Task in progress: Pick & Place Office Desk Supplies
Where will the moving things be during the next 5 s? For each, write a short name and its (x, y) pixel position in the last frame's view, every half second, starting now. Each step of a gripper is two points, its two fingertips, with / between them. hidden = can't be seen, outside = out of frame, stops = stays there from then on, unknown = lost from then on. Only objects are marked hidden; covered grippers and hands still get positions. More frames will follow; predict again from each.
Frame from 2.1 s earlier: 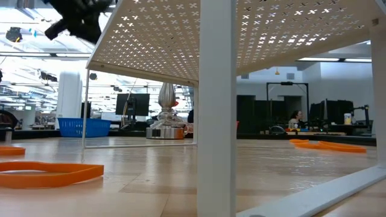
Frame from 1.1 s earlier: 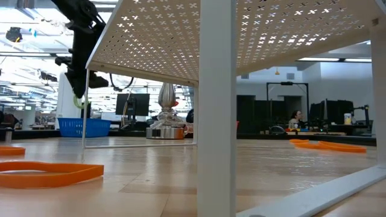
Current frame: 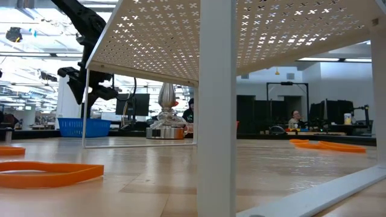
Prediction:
left gripper: (79, 105)/(89, 108) (95, 74)/(111, 69) (115, 40)/(128, 33) outside outside outside outside outside outside outside outside
right gripper: outside outside (285, 69)/(299, 71) (252, 100)/(269, 102) (222, 116)/(236, 119) (221, 124)/(234, 127) (218, 129)/(231, 133) (215, 133)/(227, 136) (214, 137)/(226, 140) (218, 140)/(226, 142) (228, 142)/(232, 142)

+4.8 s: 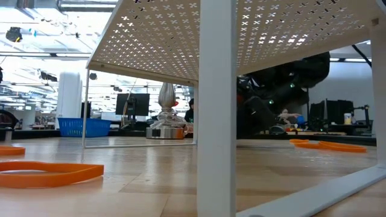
purple rubber band: hidden (239, 142) (241, 143) hidden hidden hidden hidden hidden hidden hidden (98, 98)
left gripper: outside outside outside outside outside outside outside outside (123, 53)/(125, 52) (113, 81)/(115, 80) (98, 96)/(100, 96)
right gripper: (221, 142)/(226, 143) (238, 141)/(241, 142) (244, 142)/(248, 143) outside outside outside outside outside outside outside outside

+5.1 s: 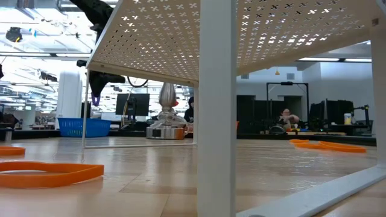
purple rubber band: (96, 99) (89, 110) hidden hidden hidden hidden hidden hidden hidden hidden hidden
left gripper: (95, 97)/(97, 97) (88, 107)/(90, 107) (82, 111)/(88, 115) (88, 90)/(100, 93) (67, 92)/(77, 93) (45, 49)/(55, 47) (77, 48)/(87, 45) (103, 48)/(112, 45) (95, 42)/(106, 40) (98, 46)/(109, 43) (61, 56)/(73, 52)
right gripper: outside outside outside outside outside outside outside outside outside (322, 110)/(338, 110) (312, 108)/(325, 109)

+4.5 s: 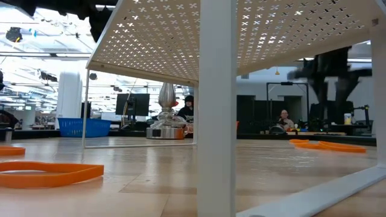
orange rubber band: (8, 151) (8, 151) (8, 151) (8, 151) (8, 151) (12, 150) (16, 149) hidden hidden hidden hidden
left gripper: (98, 46)/(109, 43) (61, 56)/(73, 52) (23, 66)/(38, 60) (5, 96)/(16, 92) (0, 140)/(2, 140) (2, 149)/(9, 148) (4, 148)/(7, 148) outside outside outside outside
right gripper: (322, 110)/(338, 110) (312, 108)/(325, 109) (301, 107)/(312, 109) (296, 107)/(306, 109) (294, 107)/(306, 109) (294, 107)/(306, 109) (293, 107)/(306, 109) (293, 106)/(305, 108) (289, 105)/(302, 107) (289, 104)/(302, 107) outside

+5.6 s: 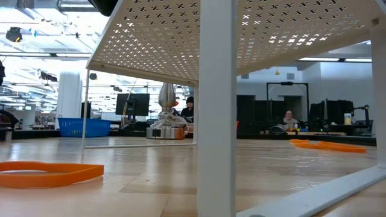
right gripper: outside outside outside outside (289, 66)/(292, 68) (264, 86)/(267, 87) (221, 104)/(223, 105) (220, 107)/(222, 109) (218, 107)/(224, 110) (216, 106)/(226, 111) (245, 103)/(257, 105)

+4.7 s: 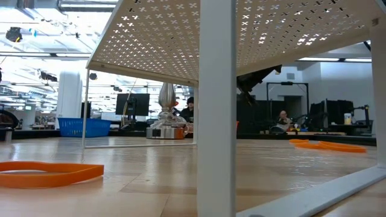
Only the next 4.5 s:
orange rubber band: (299, 142) (299, 142) (299, 142) (299, 142) (299, 142) (283, 124) (244, 96) hidden hidden hidden
right gripper: (216, 106)/(226, 111) (264, 101)/(277, 102) (297, 128)/(314, 128) (302, 136)/(315, 137) (303, 141)/(314, 142) (290, 123)/(295, 124) (249, 95)/(252, 97) (233, 94)/(237, 96) (224, 100)/(231, 102) (215, 105)/(226, 109)

